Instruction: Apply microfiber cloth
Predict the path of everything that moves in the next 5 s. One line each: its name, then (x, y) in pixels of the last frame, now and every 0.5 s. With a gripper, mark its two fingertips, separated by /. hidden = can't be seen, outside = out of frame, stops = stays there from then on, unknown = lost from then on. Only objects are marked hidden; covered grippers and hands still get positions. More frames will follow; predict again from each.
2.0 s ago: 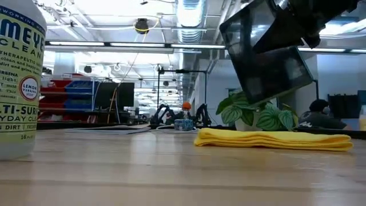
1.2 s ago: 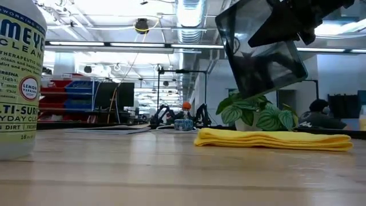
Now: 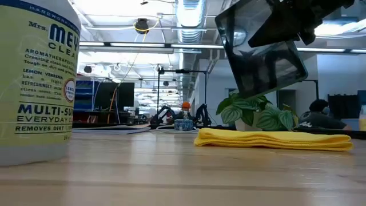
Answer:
spray cleaner bottle: (24, 56) (74, 49) (109, 51) (111, 69) (108, 69) (105, 69) (107, 69) (107, 69) (106, 69) (111, 69) (119, 70)
black tablet: (261, 46) (261, 46) (261, 46) (259, 48) (259, 48) (259, 48) (259, 48) (258, 47) (252, 34) (248, 22) (248, 18)
left gripper: outside outside (137, 0)/(145, 3) (146, 0)/(157, 13) (137, 0)/(143, 11) (129, 0)/(131, 8) (141, 0)/(145, 5) (153, 0)/(161, 0) (158, 0)/(168, 0) (156, 0)/(164, 0) (155, 0)/(163, 0)
right gripper: (248, 43)/(256, 40) (248, 43)/(256, 40) (248, 44)/(256, 41) (246, 46)/(254, 42) (246, 47)/(254, 43) (246, 47)/(254, 43) (246, 47)/(254, 43) (246, 47)/(253, 43) (241, 29)/(248, 25) (238, 14)/(245, 11) (237, 10)/(245, 7)

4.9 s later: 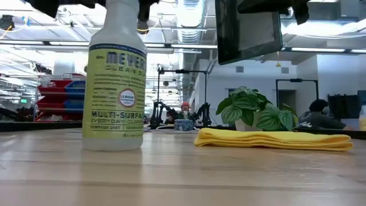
spray cleaner bottle: (117, 70) (128, 70) (136, 72) (132, 73) (111, 73) (97, 73) (94, 73) (92, 73) stops
black tablet: (248, 18) (248, 18) (248, 19) (253, 21) (262, 31) (266, 43) (266, 48) (266, 53) (263, 57) stops
left gripper: (153, 0)/(161, 0) (163, 0)/(174, 0) (168, 0)/(179, 0) (158, 0)/(170, 2) (126, 0)/(139, 5) (108, 0)/(121, 5) outside outside (70, 45)/(79, 31) (34, 47)/(36, 53) (20, 44)/(30, 72)
right gripper: (237, 10)/(245, 7) (238, 10)/(245, 7) (238, 10)/(245, 7) (241, 13)/(249, 10) (250, 26)/(257, 23) (253, 40)/(260, 36) (252, 45)/(260, 42) (252, 51)/(259, 48) (250, 56)/(257, 52) stops

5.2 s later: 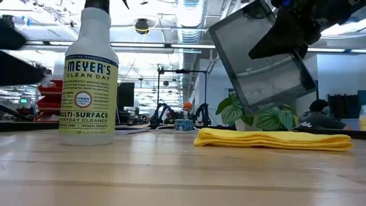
spray cleaner bottle: (91, 73) (99, 76) (103, 78) (106, 79) (106, 79) (107, 79) (109, 79) (111, 79) (113, 79) (96, 79) (69, 79)
black tablet: (261, 57) (261, 57) (262, 58) (263, 59) (265, 63) (268, 67) (269, 72) (269, 78) stops
left gripper: (27, 41)/(45, 76) (98, 93)/(95, 107) (102, 96)/(95, 105) (98, 68)/(93, 79) (144, 35)/(138, 52) (180, 36)/(174, 53) (196, 39)/(189, 53) (212, 41)/(205, 54) (215, 57)/(208, 66) (178, 106)/(173, 109) (155, 102)/(151, 101)
right gripper: (249, 56)/(256, 52) (249, 56)/(256, 52) (250, 57)/(257, 53) (250, 58)/(257, 54) (252, 63)/(259, 58) (256, 68)/(262, 63) (259, 73)/(264, 68) (262, 79)/(266, 73) (264, 83)/(268, 77) stops

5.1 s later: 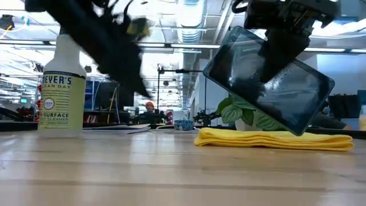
black tablet: (269, 80) (265, 78) (264, 77) (264, 76) (260, 76) (245, 78) (231, 79) (200, 58) (175, 40) (187, 57) (199, 73)
yellow microfiber cloth: (273, 140) (273, 140) (273, 140) (273, 140) (273, 140) (273, 140) (273, 140) (273, 140) (270, 130) (258, 84) (246, 38)
left gripper: (152, 98)/(148, 97) (217, 63)/(214, 71) (228, 47)/(223, 61) (232, 38)/(228, 51) (228, 47)/(223, 58) (219, 57)/(214, 64) (209, 67)/(205, 71) (180, 45)/(176, 50) (155, 25)/(152, 30) (165, 39)/(161, 44) (175, 53)/(170, 58)
right gripper: (262, 82)/(266, 77) (258, 80)/(262, 74) (257, 79)/(262, 74) (258, 78)/(262, 73) (258, 77)/(262, 71) (258, 71)/(261, 64) (258, 65)/(260, 56) (261, 100)/(255, 93) (262, 126)/(250, 122) (253, 78)/(246, 75) (243, 29)/(242, 28)

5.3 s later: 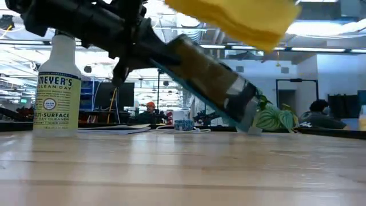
black tablet: (206, 84) (209, 80) (212, 77) (214, 70) (214, 60) (214, 54) (213, 48) (220, 35) (217, 31) (215, 32) (212, 35)
yellow microfiber cloth: (239, 10) (239, 33) (238, 56) (230, 62) (216, 44) (213, 33) (213, 23) (257, 49) (232, 37) (224, 30) (220, 25)
left gripper: (181, 61)/(175, 66) (183, 57)/(178, 62) (186, 52)/(181, 58) (187, 46)/(182, 52) (186, 38)/(182, 45) (187, 32)/(183, 40) (189, 29)/(184, 37) (192, 14)/(188, 21) (192, 12)/(188, 19) (191, 16)/(187, 23) (190, 21)/(185, 28)
right gripper: (238, 0)/(240, 0) (236, 23)/(236, 22) (235, 47)/(232, 44) (227, 53)/(223, 49) (216, 36)/(212, 31) (216, 25)/(211, 18) (217, 14)/(212, 7) (250, 33)/(246, 29) (223, 26)/(218, 23) (221, 21)/(215, 16) (224, 17)/(217, 8)

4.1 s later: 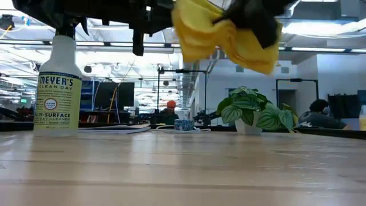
black tablet: (217, 30) (214, 33) (213, 36) (218, 35) (223, 26) (216, 62) (217, 63) (218, 55) (198, 33) (174, 5) (169, 2)
yellow microfiber cloth: (227, 34) (223, 29) (225, 27) (258, 49) (303, 78) (272, 31) (230, 8) (257, 57) (246, 85) (222, 105) (220, 125)
left gripper: (192, 11)/(188, 19) (191, 17)/(186, 24) (191, 22)/(186, 28) (193, 19)/(189, 26) (193, 12)/(189, 19) (190, 40)/(185, 47) (188, 38)/(183, 45) (192, 31)/(187, 38) outside outside outside
right gripper: (218, 24)/(213, 22) (222, 20)/(215, 14) (227, 20)/(220, 12) (251, 37)/(245, 32) (296, 58)/(289, 44) (264, 18)/(260, 13) (229, 0)/(224, 0) (247, 52)/(248, 44) (235, 77)/(235, 69) (211, 92)/(209, 87) (246, 91)/(235, 90)

